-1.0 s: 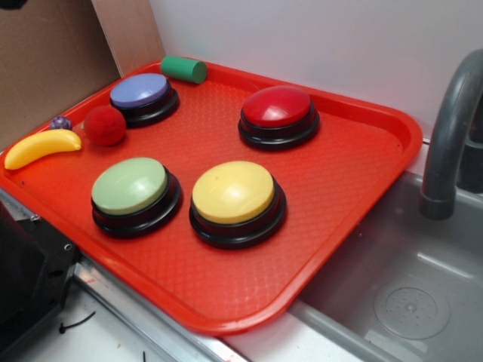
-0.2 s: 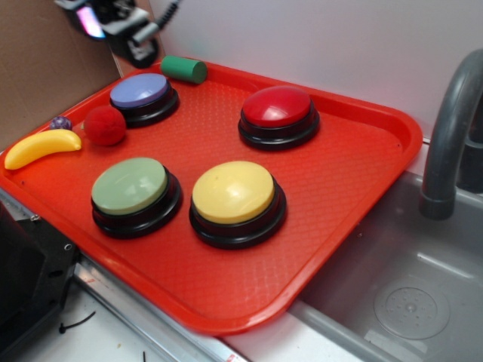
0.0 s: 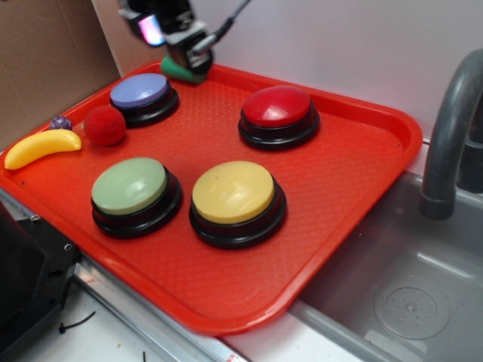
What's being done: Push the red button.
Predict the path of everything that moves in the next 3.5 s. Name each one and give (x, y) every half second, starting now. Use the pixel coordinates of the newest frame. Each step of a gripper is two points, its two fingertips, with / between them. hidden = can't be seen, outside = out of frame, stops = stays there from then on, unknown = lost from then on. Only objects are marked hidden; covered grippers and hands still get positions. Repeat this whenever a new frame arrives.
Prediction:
robot's right gripper: (167, 47)/(202, 67) (228, 70)/(263, 91) (241, 95)/(273, 117) (251, 101)/(281, 125) (231, 90)/(262, 115) (217, 58)/(250, 83) (198, 45)/(233, 69) (186, 35)/(222, 58)

